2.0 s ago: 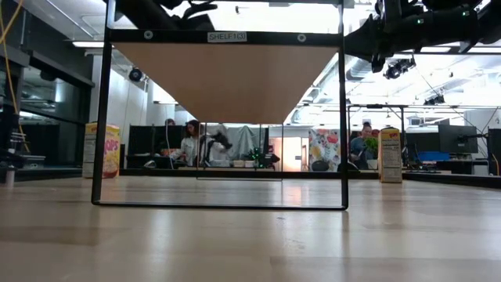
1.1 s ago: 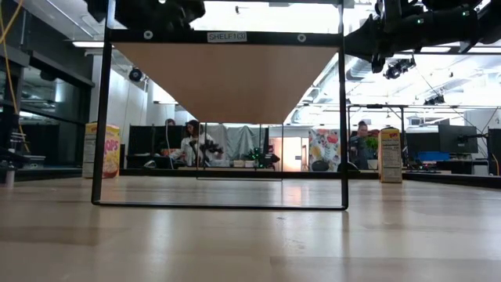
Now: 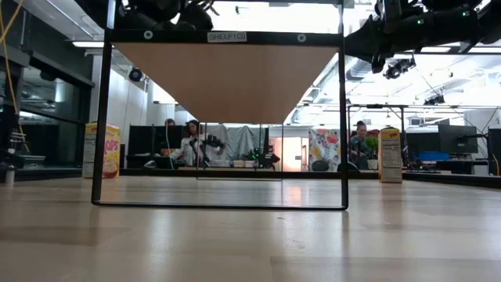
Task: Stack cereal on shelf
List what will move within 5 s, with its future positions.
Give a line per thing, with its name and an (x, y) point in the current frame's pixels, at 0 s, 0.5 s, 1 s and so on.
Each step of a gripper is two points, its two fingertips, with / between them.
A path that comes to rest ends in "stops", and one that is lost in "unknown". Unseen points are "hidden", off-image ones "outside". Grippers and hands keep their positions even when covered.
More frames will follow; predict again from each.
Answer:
robot's left gripper: (231, 68)/(231, 68) (219, 69)/(219, 69) (219, 53)/(219, 53) (243, 68)/(243, 68) (245, 76)/(245, 76) (248, 62)/(248, 62) (223, 67)/(223, 67) (230, 80)/(230, 80) (210, 53)/(210, 53) (187, 17)/(187, 17) (187, 22)/(187, 22)
robot's right gripper: (331, 47)/(331, 47) (331, 47)/(331, 47) (331, 45)/(331, 45) (331, 45)/(331, 45) (331, 46)/(331, 46) (331, 46)/(331, 46) (331, 45)/(331, 45) (331, 45)/(331, 45) (331, 41)/(331, 41) (345, 65)/(357, 67) (373, 111)/(401, 111)

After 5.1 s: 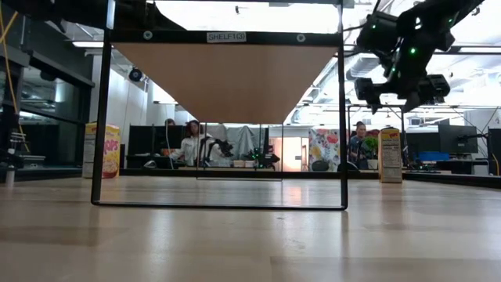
yellow cereal box with nutrition label: (390, 155) (390, 155) (390, 155) (392, 145) (384, 106) (340, 34) (299, 28) (293, 41) (291, 46) (290, 49) (290, 50)
robot's right gripper: (373, 114)/(401, 113) (373, 132)/(403, 130) (377, 150)/(406, 147) (387, 149)/(398, 148) (370, 103)/(378, 101) outside/(332, 5) (289, 28)/(298, 32) (280, 47)/(289, 50) (280, 56)/(290, 59) (276, 58)/(285, 61) (275, 57)/(283, 60)

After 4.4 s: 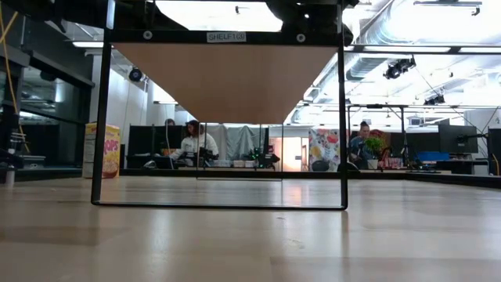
robot's right gripper: (277, 58)/(285, 61) (275, 57)/(283, 60) (275, 57)/(283, 60) (275, 56)/(283, 59) (273, 56)/(282, 59) (265, 53)/(284, 60) (259, 9)/(277, 19) (282, 0)/(298, 6) (337, 37)/(346, 37) (317, 96)/(318, 96) (300, 80)/(300, 80)

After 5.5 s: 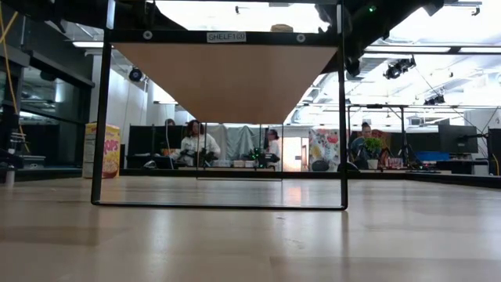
yellow Corn Pops cereal box: (101, 150) (101, 150) (101, 150) (101, 150) (101, 150) (101, 150) (101, 150) (101, 150) (102, 150) (124, 119) (152, 71)
robot's left gripper: (187, 21)/(187, 21) (185, 23)/(185, 23) (160, 57)/(164, 55) (115, 85)/(127, 88) (95, 88)/(113, 93) (97, 104)/(116, 109) (93, 111)/(112, 116) (91, 121)/(110, 126) (92, 127)/(110, 131) (108, 118)/(116, 119) (143, 45)/(149, 42)
robot's right gripper: (297, 76)/(297, 76) (300, 75)/(300, 75) (336, 74)/(336, 74) (345, 91)/(350, 91) (347, 95)/(356, 94) (348, 101)/(357, 99) (348, 111)/(356, 108) stops

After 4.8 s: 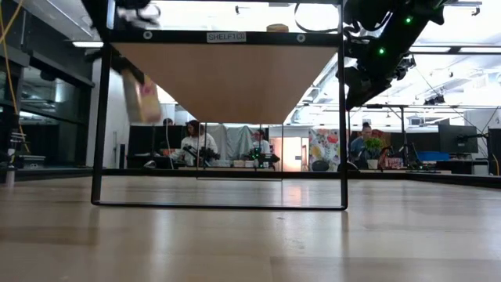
yellow Corn Pops cereal box: (141, 96) (168, 33) (209, 22) (227, 35) (227, 44) (227, 49) stops
robot's left gripper: (134, 75)/(140, 74) (165, 18)/(168, 11) (207, 12)/(207, 6) (228, 24)/(227, 22) (227, 25)/(226, 21) (228, 9)/(226, 3) outside outside (187, 10)/outside (215, 51)/(215, 51) (208, 70)/(208, 70)
robot's right gripper: (346, 110)/(355, 107) (346, 109)/(355, 107) (346, 109)/(355, 107) (346, 109)/(355, 107) (346, 109)/(355, 107) (345, 110)/(354, 108) (347, 112)/(355, 109) (356, 115)/(364, 111) (363, 116)/(371, 111) stops

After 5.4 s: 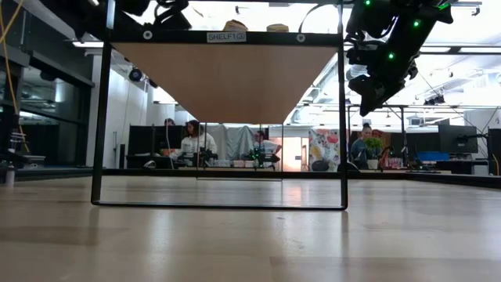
robot's left gripper: (209, 79)/(209, 79) (218, 80)/(218, 80) (230, 84)/(230, 84) (213, 75)/(213, 75) (202, 54)/(202, 54) outside (180, 22)/(180, 22) (181, 16)/(181, 16) (181, 13)/(181, 13) (181, 19)/(181, 19) (181, 18)/(181, 18)
robot's right gripper: (361, 115)/(369, 111) (360, 115)/(368, 111) (360, 115)/(368, 111) (360, 115)/(368, 111) (362, 118)/(369, 113) (366, 125)/(370, 121) (355, 120)/(359, 117) (385, 64)/(384, 74) (473, 20)/(468, 41) outside outside

